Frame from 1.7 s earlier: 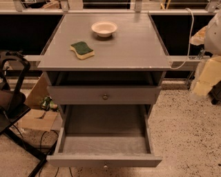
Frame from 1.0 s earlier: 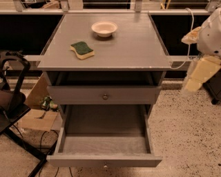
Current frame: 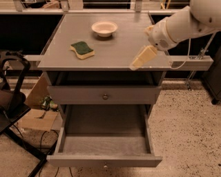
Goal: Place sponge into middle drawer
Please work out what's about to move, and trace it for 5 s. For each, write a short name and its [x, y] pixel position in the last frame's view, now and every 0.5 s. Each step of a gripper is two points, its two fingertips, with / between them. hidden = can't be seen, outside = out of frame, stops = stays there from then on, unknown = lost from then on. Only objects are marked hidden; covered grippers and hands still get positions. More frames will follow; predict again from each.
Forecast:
green and yellow sponge: [82, 50] [82, 50] [82, 50] [82, 50] [82, 50] [82, 50] [82, 50] [81, 50] [90, 48] [106, 50] [122, 66]
robot gripper: [132, 68]/[145, 31] [123, 65]/[137, 31] [114, 63]/[129, 31] [99, 60]/[114, 32] [84, 58]/[99, 32] [74, 56]/[89, 34] [76, 56]/[86, 39] [77, 56]/[84, 44] [87, 56]/[92, 44] [104, 59]/[110, 45] [122, 76]/[126, 62]

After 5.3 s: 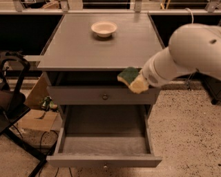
green and yellow sponge: [132, 78] [128, 102] [121, 113] [118, 119] [119, 128] [119, 128] [118, 129] [123, 137] [125, 139] stops
robot gripper: [131, 90]/[135, 74] [128, 113]/[132, 98] [120, 123]/[124, 110] [117, 128]/[121, 117] [118, 136]/[121, 126] [117, 136]/[121, 126] [116, 137]/[122, 126] [113, 140]/[129, 124] [112, 141]/[132, 123] [123, 139]/[141, 117] [144, 138]/[159, 110]

